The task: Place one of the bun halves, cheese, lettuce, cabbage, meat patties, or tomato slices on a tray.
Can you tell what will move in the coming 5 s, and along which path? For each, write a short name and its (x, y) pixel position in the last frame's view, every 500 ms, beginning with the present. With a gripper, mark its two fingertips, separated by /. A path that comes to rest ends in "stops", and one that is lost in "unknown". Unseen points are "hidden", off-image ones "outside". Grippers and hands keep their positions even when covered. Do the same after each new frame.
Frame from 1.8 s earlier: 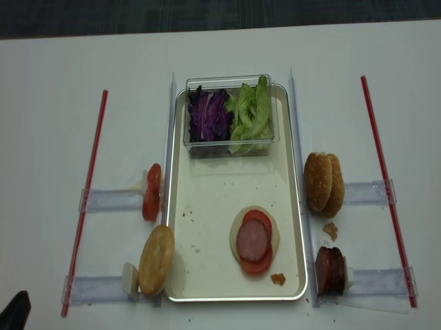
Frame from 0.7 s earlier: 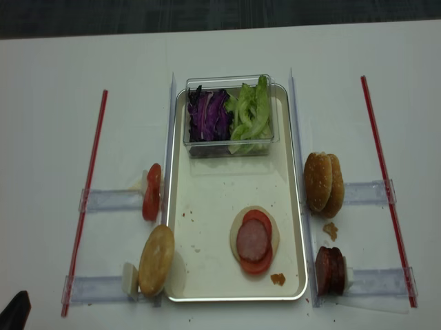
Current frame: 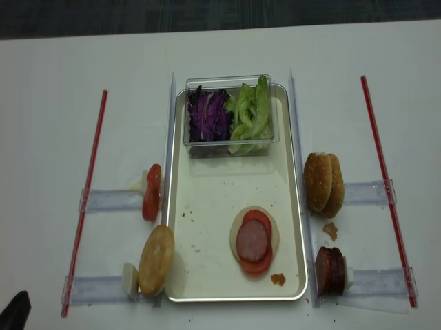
robot's left gripper: outside outside/(0, 291) outside/(6, 289) outside/(17, 286) outside/(28, 287) outside/(36, 291) outside/(36, 263) (4, 234)/(41, 232) (15, 221)/(50, 219) (22, 196)/(56, 194) (29, 171)/(62, 169)

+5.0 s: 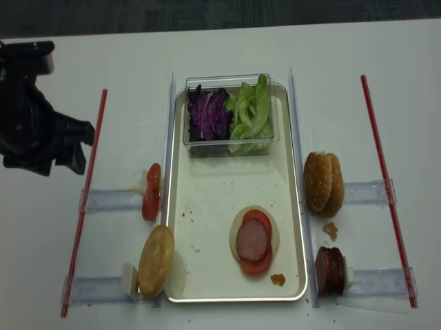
robot's left gripper: (30, 170)/(62, 168) (38, 146)/(69, 145) (48, 128)/(77, 126) (54, 117)/(82, 115) (59, 111)/(86, 109) (65, 112)/(92, 109) (98, 111)/(124, 110) (146, 89)/(172, 91) (191, 80)/(216, 83) (200, 97)/(224, 99) (204, 105)/(227, 107)

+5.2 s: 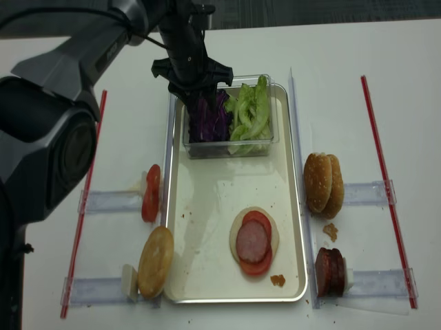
purple cabbage strip: (203, 115) (203, 115) (203, 115) (202, 117) (200, 118) (199, 116) (198, 113) (198, 111) (195, 98) (191, 106) (194, 130)
robot's left gripper: (200, 104)/(222, 105) (202, 105)/(221, 105) (203, 110)/(221, 110) (204, 111)/(218, 112) (204, 111)/(214, 112) (207, 111)/(211, 111) (209, 110)/(210, 110) (211, 98)/(212, 98) (208, 78)/(209, 78) (199, 87)/(200, 87) (208, 114)/(208, 114)

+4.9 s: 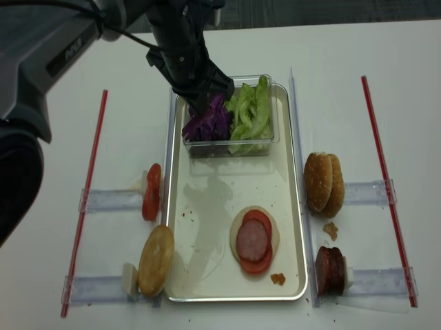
purple cabbage strip: (196, 122) (186, 154) (176, 186) (190, 205) (216, 211) (238, 227) (245, 234) (252, 237) (254, 239) (254, 242) (254, 244)
robot's left gripper: (211, 105)/(211, 105) (190, 132)/(190, 132) (182, 161)/(182, 161) (205, 182)/(205, 183) (238, 189)/(238, 189) (270, 207)/(270, 207) (287, 217)/(287, 217) (287, 222)/(287, 222) (289, 223)/(289, 223) (288, 226)/(288, 226) (286, 223)/(290, 230)

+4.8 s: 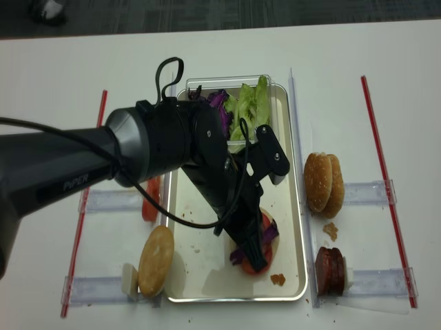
robot's left gripper: (288, 226)/(288, 227) (285, 222)/(291, 232) (276, 194)/(297, 209) (254, 163)/(288, 181) (209, 148)/(246, 159) (157, 128)/(193, 134) (90, 116)/(127, 118) (45, 116)/(82, 113) (41, 130)/(79, 127) (30, 162)/(71, 160) (22, 173)/(65, 172)

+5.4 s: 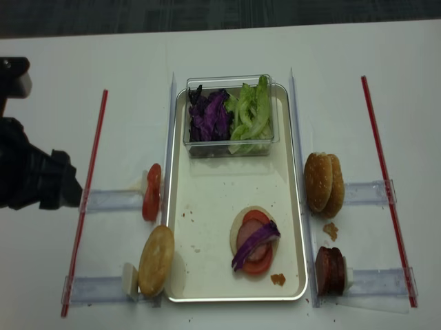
robot's left gripper: (11, 192)/(57, 193) (4, 227)/(52, 229) (7, 273)/(54, 275) (11, 296)/(58, 297) (7, 291)/(55, 291) (7, 291)/(55, 291) (6, 291)/(54, 290) outside/(49, 287) outside/(37, 285) outside/(25, 291) outside/(17, 293)

